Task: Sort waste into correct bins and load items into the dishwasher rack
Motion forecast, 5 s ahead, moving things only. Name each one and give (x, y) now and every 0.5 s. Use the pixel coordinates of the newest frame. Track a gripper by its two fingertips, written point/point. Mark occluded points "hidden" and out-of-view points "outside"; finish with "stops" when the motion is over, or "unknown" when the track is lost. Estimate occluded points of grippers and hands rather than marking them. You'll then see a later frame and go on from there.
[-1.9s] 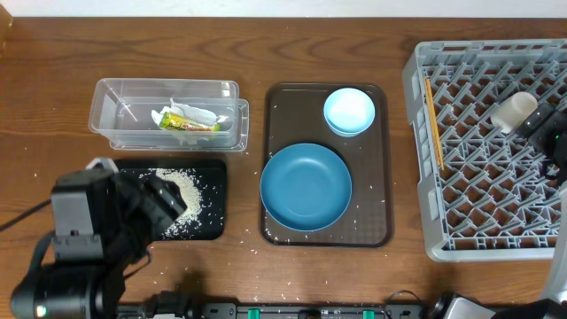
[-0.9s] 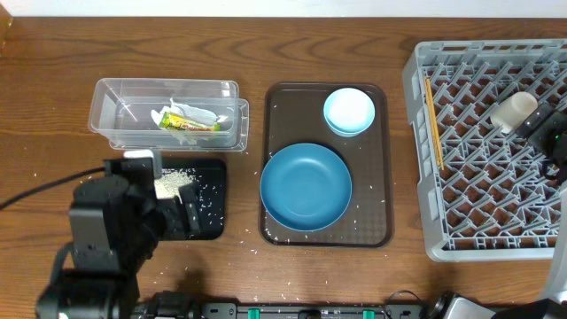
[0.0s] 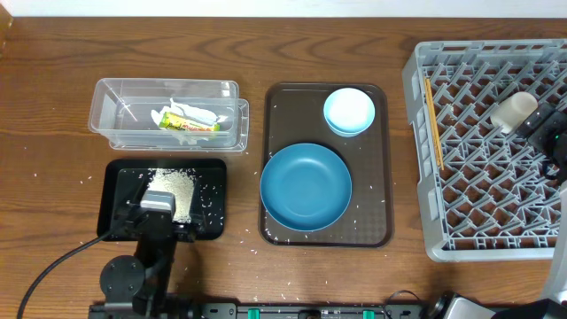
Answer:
robot's left gripper: (150, 174)/(198, 180) (149, 167)/(195, 169) (141, 173)/(184, 168) (148, 179)/(189, 173) (152, 184)/(192, 178) stops
robot's right gripper: (537, 122)/outside (537, 122)/outside (537, 122)/outside (537, 122)/outside (537, 122)/outside (537, 122)/outside (537, 122)/outside (537, 122)/outside (544, 112)/outside (543, 87)/outside (420, 65)/(445, 80)

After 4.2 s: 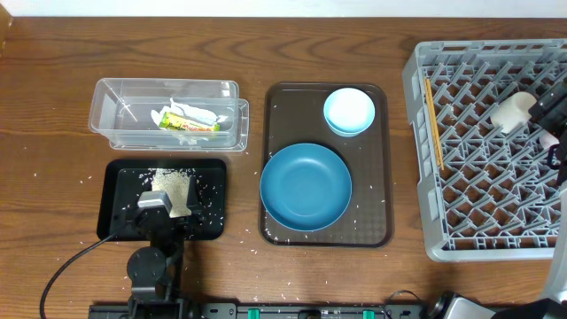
small light blue bowl: (349, 112) (349, 112) (349, 112) (349, 112) (349, 112) (349, 112) (388, 101) (436, 88) (484, 74) (514, 79) (520, 75)
robot's right gripper: (555, 97)/outside (508, 75)/(533, 109) (370, 76)/(402, 86) (324, 85)/(366, 82) (307, 108)/(336, 104) (315, 118)/(334, 116) (321, 122)/(321, 122) (336, 102)/(336, 102) (471, 53)/(471, 53) (522, 74)/(522, 74) (523, 62)/(523, 62)

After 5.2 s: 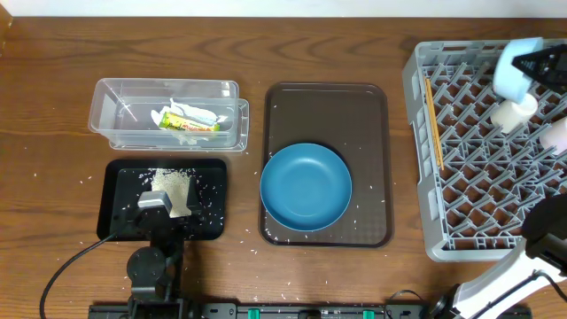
small light blue bowl: (517, 69) (487, 51) (464, 57) (456, 60) (493, 54) (537, 44) hidden (560, 57) (558, 66) (560, 94) (558, 96)
robot's right gripper: (513, 60)/(513, 60) (485, 49)/(485, 49) (451, 56)/(451, 56) (453, 60)/(453, 60) (496, 43)/(496, 43) outside outside outside outside outside outside

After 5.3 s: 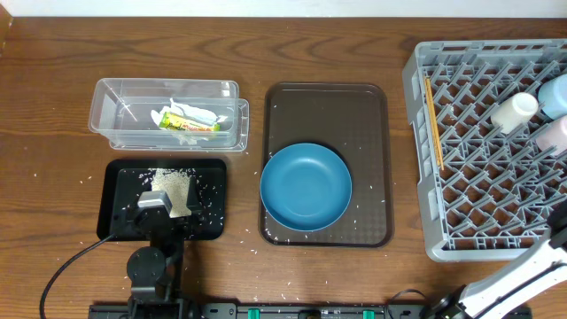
large blue plate: (306, 187) (306, 187) (306, 187) (306, 187) (306, 187) (306, 187) (310, 184) (356, 144) (401, 105) (426, 112) (452, 119)
robot's right gripper: outside outside/(501, 14) (327, 109)/(367, 90) (290, 150)/(314, 132) (265, 207)/(280, 188) (271, 220)/(281, 206) (278, 221)/(284, 215) (268, 187)/(268, 187) (353, 111)/(353, 111) (453, 119)/(453, 119) (475, 121)/(475, 121)

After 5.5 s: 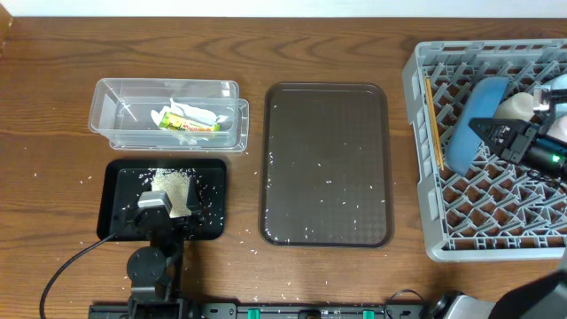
large blue plate: (477, 126) (489, 126) (504, 138) (515, 165) (517, 171) (519, 171) (515, 173) (511, 175) (509, 176) stops
robot's right gripper: (471, 122)/(471, 122) (475, 122)/(475, 122) (498, 146)/(506, 154) (520, 147)/(553, 178) (564, 144)/outside (550, 143)/(550, 143) (523, 172)/(523, 172) (538, 179)/(540, 181) (523, 120)/(560, 148) (521, 123)/outside (515, 126)/(562, 150)

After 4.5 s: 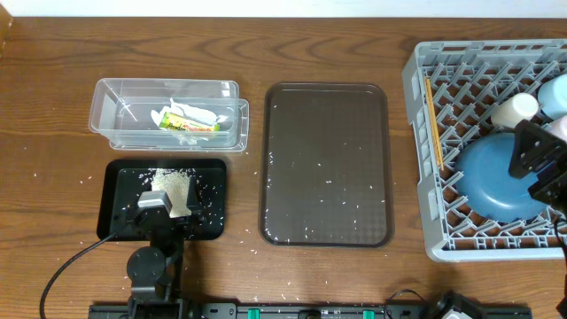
robot's right gripper: (521, 123)/outside (515, 126)/(562, 150) (472, 135)/(521, 150) (433, 135)/(483, 138) (425, 167)/(471, 169) (423, 177)/(467, 181) stops

